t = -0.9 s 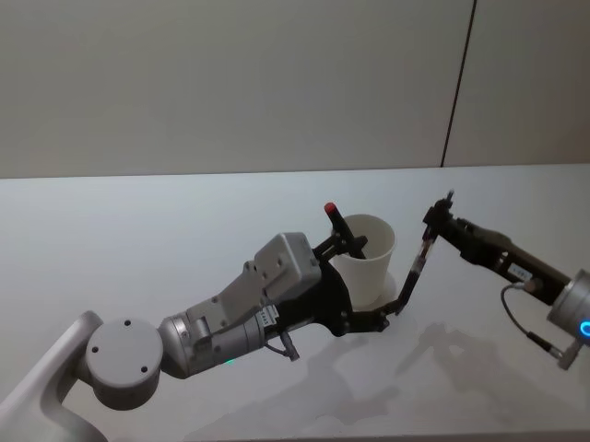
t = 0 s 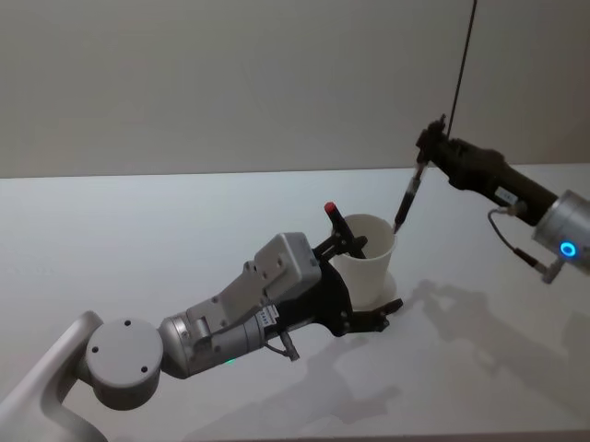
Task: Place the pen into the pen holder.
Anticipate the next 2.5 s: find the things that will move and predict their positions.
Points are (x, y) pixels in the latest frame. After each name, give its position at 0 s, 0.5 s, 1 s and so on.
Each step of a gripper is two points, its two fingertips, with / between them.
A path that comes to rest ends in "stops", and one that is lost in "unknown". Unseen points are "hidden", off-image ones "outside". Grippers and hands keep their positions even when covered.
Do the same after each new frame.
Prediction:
black pen with clear barrel: (419, 173) (403, 166) (384, 178) (372, 206) (376, 246) (375, 247)
robot's right gripper: (420, 137)/(426, 135) (401, 129)/(406, 127) (379, 148)/(385, 146) (362, 172)/(368, 168) (348, 183)/(369, 172) (343, 188)/(378, 170)

